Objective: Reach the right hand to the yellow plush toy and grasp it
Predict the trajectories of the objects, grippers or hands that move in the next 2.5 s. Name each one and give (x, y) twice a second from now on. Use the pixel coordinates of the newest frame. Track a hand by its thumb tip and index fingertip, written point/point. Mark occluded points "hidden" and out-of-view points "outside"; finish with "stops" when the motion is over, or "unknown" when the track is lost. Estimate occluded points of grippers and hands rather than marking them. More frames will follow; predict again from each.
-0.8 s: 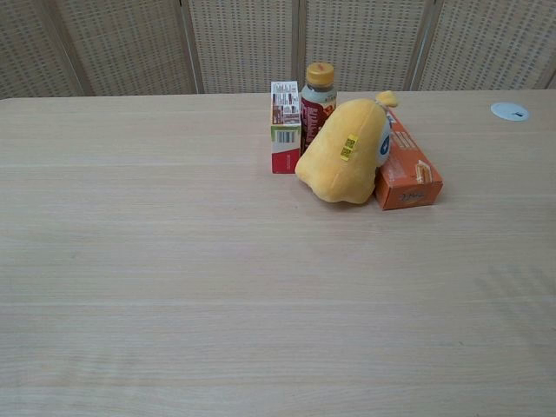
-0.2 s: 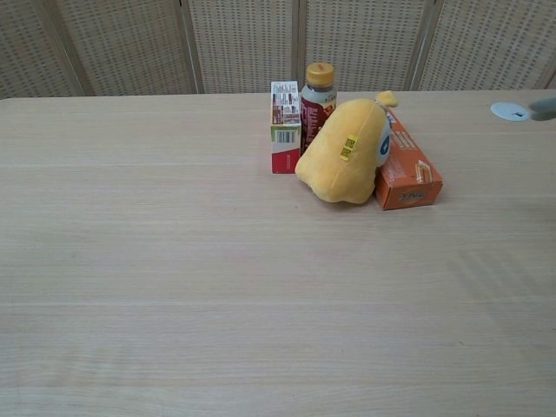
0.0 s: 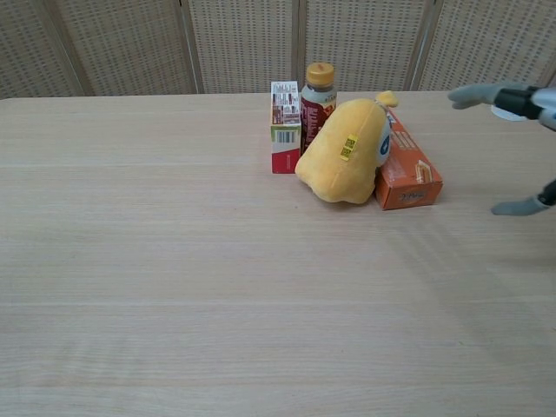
yellow plush toy: (347, 150) (347, 150) (347, 150) (345, 151) (349, 155) (361, 123)
robot hand: (492, 210)/(448, 96) (419, 179)/(387, 82) (381, 166)/(358, 75) (360, 163)/(345, 92) (353, 156)/(351, 107) (363, 118)/(369, 73)

